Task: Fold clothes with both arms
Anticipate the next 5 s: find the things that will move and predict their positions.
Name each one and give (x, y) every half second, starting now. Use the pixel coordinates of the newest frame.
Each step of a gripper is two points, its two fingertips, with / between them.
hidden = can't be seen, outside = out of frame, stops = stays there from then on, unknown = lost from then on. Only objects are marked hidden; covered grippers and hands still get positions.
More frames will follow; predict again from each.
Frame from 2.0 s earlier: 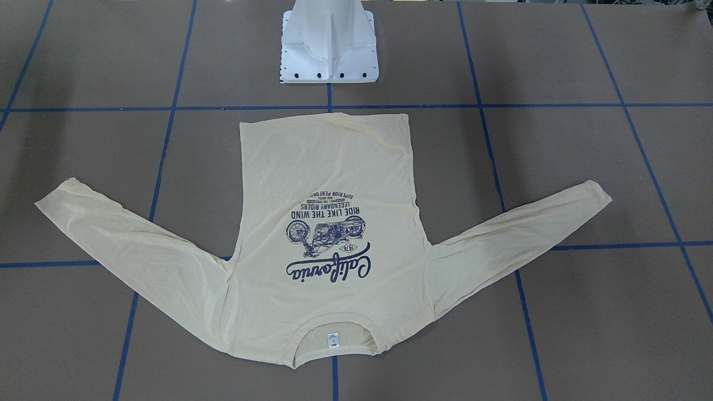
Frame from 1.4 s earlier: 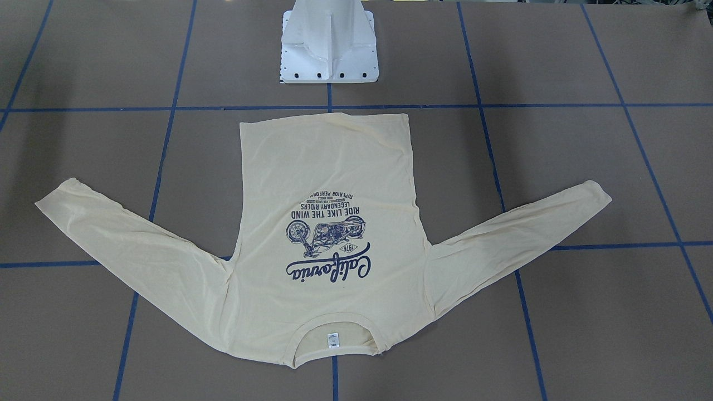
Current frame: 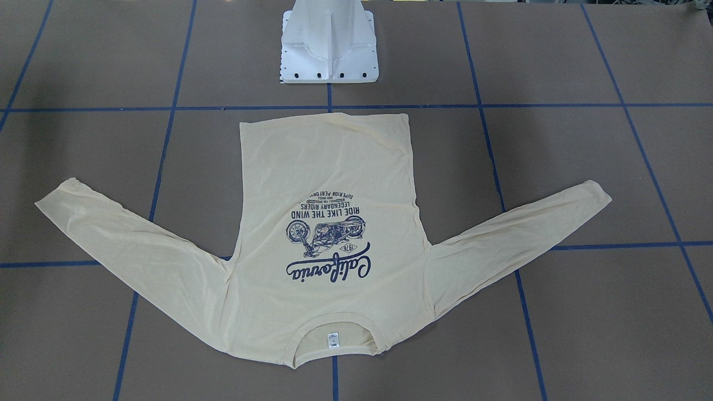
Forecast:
cream long-sleeved shirt: (319, 245) (319, 245) (319, 245) (319, 245) (319, 245) (319, 245) (319, 245) (319, 246) (321, 247) (332, 246) (344, 245)
robot's right gripper: outside outside (41, 196)/(2, 202) (52, 200)/(25, 205) (54, 203)/(31, 206) (50, 205)/(36, 207) (43, 206)/(41, 207) (39, 213)/(39, 213) (36, 224)/(35, 224) (142, 235)/(142, 235) (282, 262)/(282, 262)

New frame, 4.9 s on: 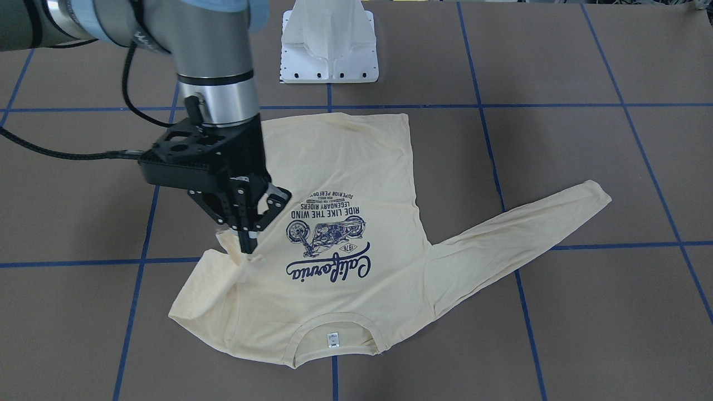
robot's left gripper: outside outside outside outside outside outside/(703, 161) (699, 184)/(650, 166) (655, 190)/(612, 178) (631, 194)/(592, 184) (609, 192)/(575, 182) (600, 191)/(574, 183)
robot's right gripper: (247, 250)/(247, 250) (380, 269)/(380, 269) (461, 258)/(458, 257) (525, 247)/(477, 237) (459, 238)/(396, 224) (320, 218)/(258, 213) (144, 182)/(79, 187) (23, 160)/outside outside stops

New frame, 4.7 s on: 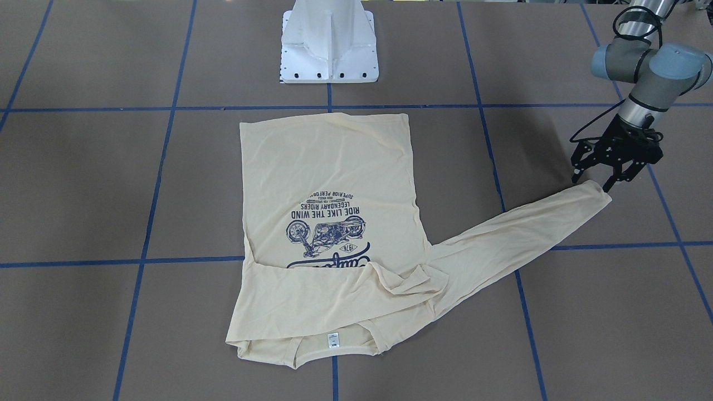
cream long-sleeved shirt: (351, 242) (351, 242) (351, 242) (351, 242) (348, 243) (345, 244) (339, 244) (336, 243) stops
robot's left gripper: (603, 192)/(573, 183) (598, 191)/(576, 185) (586, 189)/(585, 188) (582, 189)/(582, 189) (555, 228)/(555, 228) (471, 244)/(471, 244) (352, 249)/(351, 249) (275, 251)/(274, 250) (263, 255)/(233, 253) (291, 242)/(241, 235) (362, 203)/(318, 191)
robot's right gripper: outside outside outside outside outside outside outside outside outside outside (18, 120)/outside

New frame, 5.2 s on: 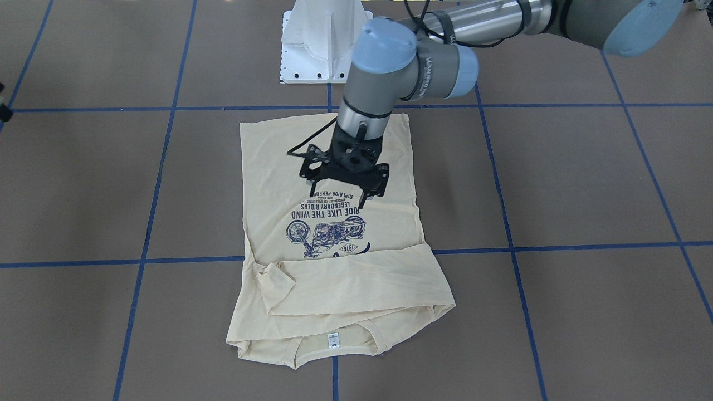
robot's left gripper: (383, 182)/(341, 169) (421, 134)/(384, 123) (426, 118)/(395, 111) (420, 120)/(400, 117) (415, 122)/(399, 120) (410, 122)/(397, 120) (403, 121)/(403, 120) (401, 119)/(401, 119) stops
robot's right gripper: (59, 117)/(13, 120) (158, 100)/(118, 100) (197, 95)/(158, 94) (201, 95)/(163, 94) (201, 96)/(162, 94) (201, 96)/(162, 95) (203, 97)/(164, 96) (240, 112)/(203, 113) (258, 116)/(227, 117) (255, 127)/(239, 127) (250, 131)/(236, 131)

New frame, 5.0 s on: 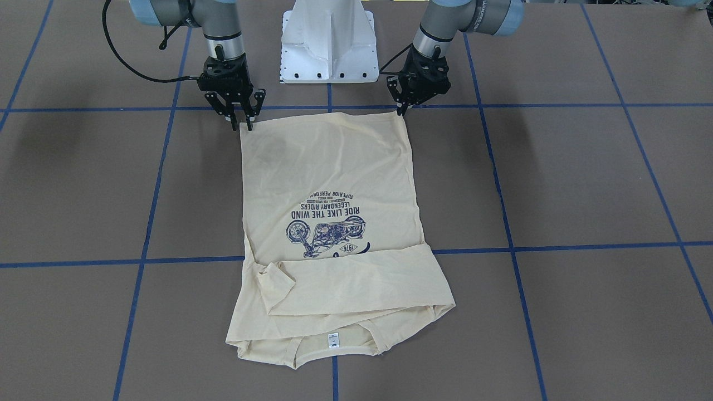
cream long-sleeved shirt: (333, 243) (333, 243) (334, 218) (334, 189) (335, 177) (338, 190) (340, 203) (342, 213) (343, 222) stops
robot's left gripper: (400, 115)/(399, 115) (399, 115)/(399, 115) (399, 113)/(398, 113) (396, 82)/(395, 82) (403, 24)/(403, 24) (403, 75)/(402, 74) (435, 124)/(434, 124) (442, 192)/(441, 192) (450, 239)/(450, 239) (453, 246)/(452, 245) (461, 230)/(424, 223)
robot's right gripper: (250, 131)/(236, 131) (250, 133)/(237, 133) (245, 131)/(245, 131) (238, 102)/(238, 102) (229, 46)/(229, 46) (250, 89)/(250, 89) (230, 137)/(229, 137) (246, 209)/(246, 209) (255, 258)/(255, 258) (252, 269)/(250, 268) (262, 263)/(225, 256)

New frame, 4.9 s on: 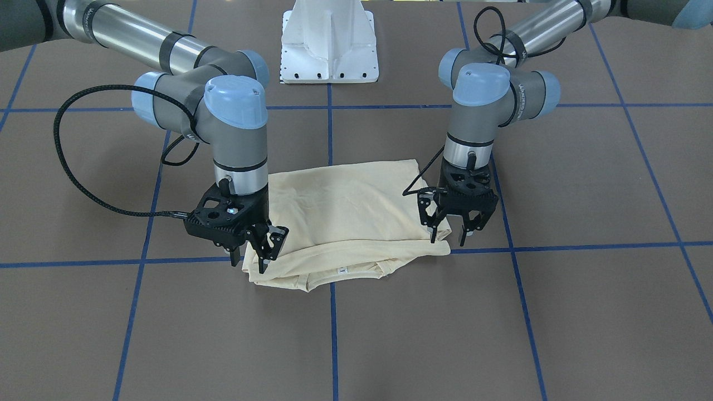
cream long-sleeved shirt: (343, 222) (343, 222) (343, 222) (343, 222) (343, 222) (347, 224) (367, 238) (412, 282) (417, 287) (422, 292) (424, 294)
robot's left gripper: (458, 240)/(430, 236) (450, 187)/(412, 179) (428, 168)/(396, 161) (424, 170)/(399, 165) (419, 172)/(404, 169) (414, 171)/(414, 171) (465, 224)/(465, 224) (501, 340)/(501, 340) (521, 359)/(492, 350) (539, 331)/(489, 313) (542, 328)/(491, 310)
robot's right gripper: (262, 268)/(234, 262) (242, 239)/(195, 235) (238, 234)/(191, 230) (238, 234)/(191, 230) (237, 234)/(191, 230) (238, 234)/(191, 230) (239, 234)/(193, 230) (242, 233)/(196, 229) (255, 233)/(209, 228) (330, 244)/(290, 233) (354, 247)/(337, 241)

